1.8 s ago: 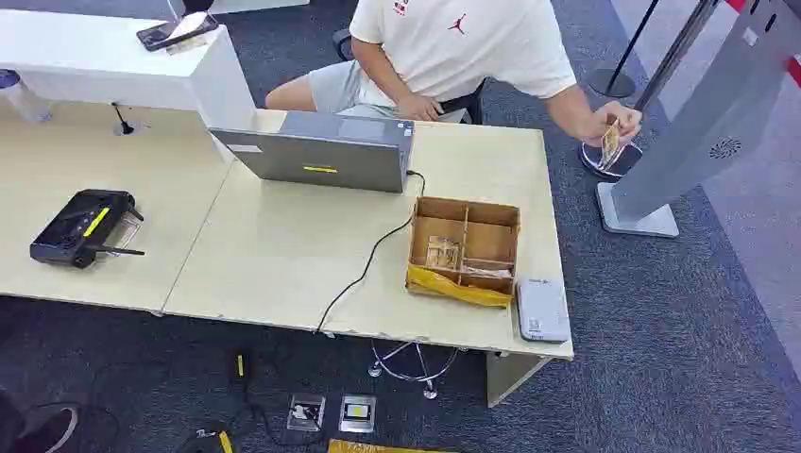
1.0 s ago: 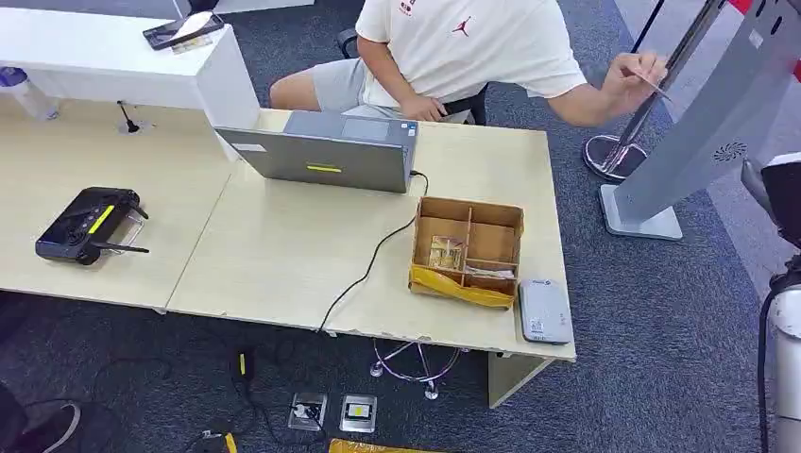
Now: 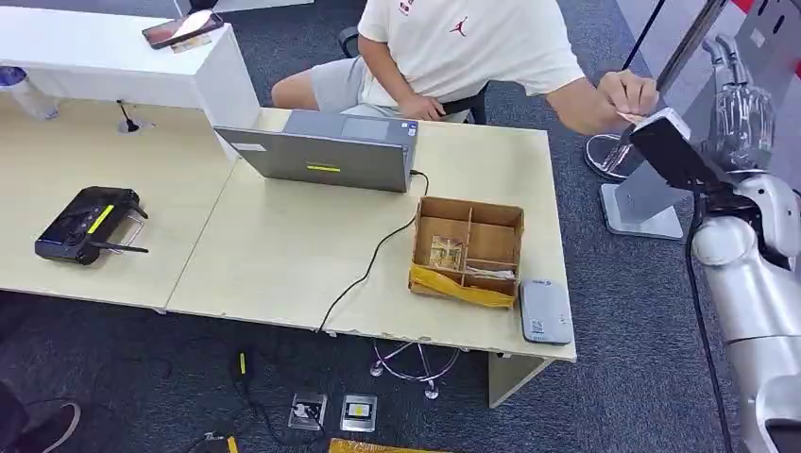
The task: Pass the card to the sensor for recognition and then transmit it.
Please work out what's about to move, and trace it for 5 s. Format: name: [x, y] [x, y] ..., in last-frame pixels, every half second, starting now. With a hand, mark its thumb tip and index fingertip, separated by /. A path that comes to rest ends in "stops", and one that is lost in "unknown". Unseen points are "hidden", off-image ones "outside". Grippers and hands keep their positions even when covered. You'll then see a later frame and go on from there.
yellow printed card: [638, 121] [660, 120] [651, 146] [622, 190] [601, 232] [583, 274] [572, 283] [562, 292] [557, 296] [561, 278] [582, 202]
robot hand: [677, 125]/[706, 44] [668, 126]/[678, 84] [647, 153]/[648, 128] [617, 196]/[616, 176] [597, 238]/[595, 218] [579, 279]/[577, 259] [569, 288]/[566, 270] [558, 297]/[555, 281] [554, 301]/[550, 286] [557, 284]/[553, 267] [578, 208]/[574, 188]
human hand on the right: [618, 114]/[625, 108] [616, 119]/[622, 108] [567, 141]/[573, 135] [489, 173]/[493, 180] [471, 179]/[475, 190] [469, 180]/[473, 190] [469, 180]/[473, 190] [469, 180]/[473, 190] [470, 181]/[475, 190] [497, 159]/[495, 171] [547, 156]/[558, 156]

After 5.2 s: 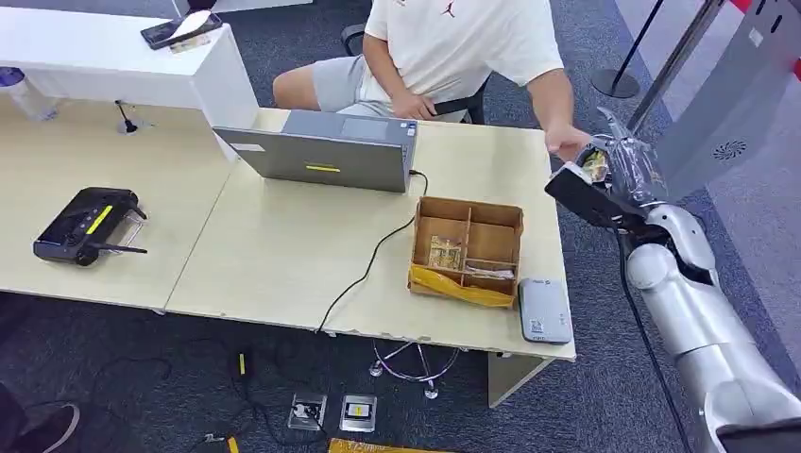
yellow printed card: [592, 166] [578, 151] [506, 148] [470, 174] stops
robot hand: [588, 173]/[584, 151] [573, 158]/[568, 138] [556, 171]/[574, 113] [531, 210]/[566, 144] [492, 260]/[523, 203] [507, 252]/[542, 176] [507, 260]/[537, 195] [494, 271]/[520, 208] [487, 278]/[508, 218] [483, 282]/[500, 227] [483, 281]/[502, 224]
human hand on the right: [569, 156]/[587, 150] [559, 140]/[576, 134] [512, 139]/[518, 146] [485, 168]/[494, 179] [479, 183]/[484, 193] stops

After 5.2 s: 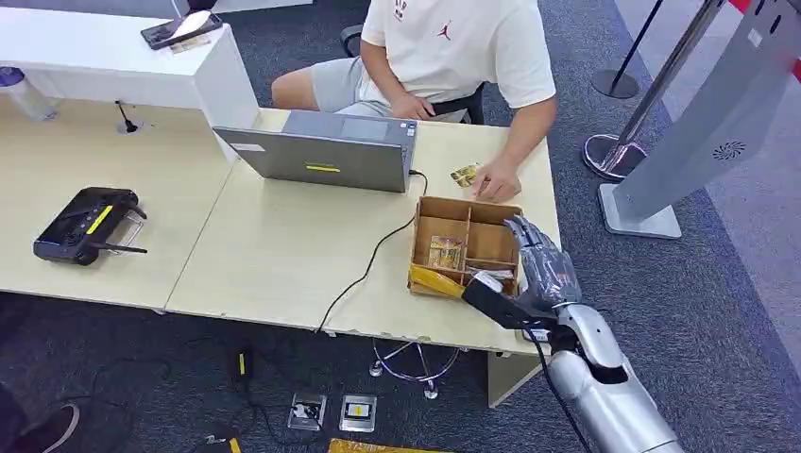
yellow printed card: [487, 270] [487, 270] [487, 270] [487, 270] [487, 270] [486, 271] [500, 248] [525, 209] [546, 168] [548, 129] [528, 136]
robot hand: [483, 280]/[504, 222] [483, 282]/[503, 229] [482, 280]/[498, 225] [480, 278]/[493, 222] [479, 278]/[490, 225] [480, 278]/[485, 249] [495, 255]/[495, 239] [519, 217]/[518, 199] [540, 176]/[537, 157] [543, 138]/[541, 121] [527, 145]/[532, 120]
human hand on the right: [474, 186]/[481, 196] [474, 186]/[481, 196] [474, 186]/[480, 196] [474, 186]/[480, 196] [474, 186]/[479, 196] [475, 186]/[480, 196] [483, 171]/[485, 186] [495, 145]/[492, 168] [506, 126]/[503, 153] [514, 134]/[523, 151] [509, 135]/[516, 149]

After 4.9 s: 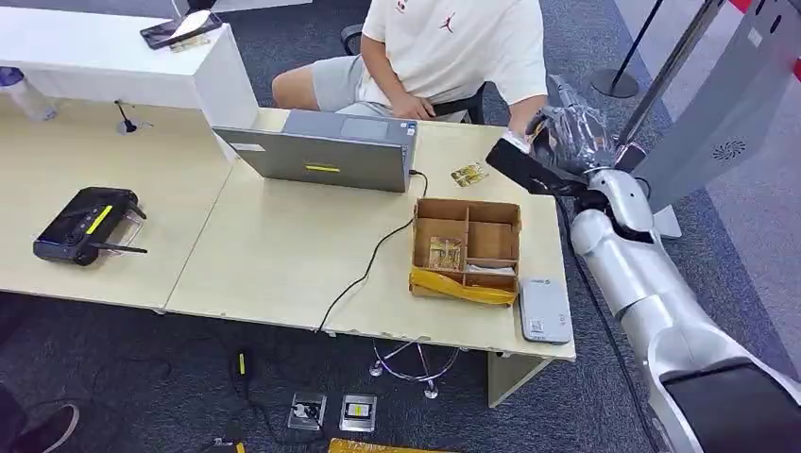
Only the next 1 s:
yellow printed card: [532, 136] [514, 136] [493, 205]
robot hand: [529, 145]/[528, 129] [517, 146]/[546, 85] [710, 225]/[756, 185]
human hand on the right: [512, 136]/[521, 150] [498, 129]/[498, 145] [501, 188]/[494, 203]

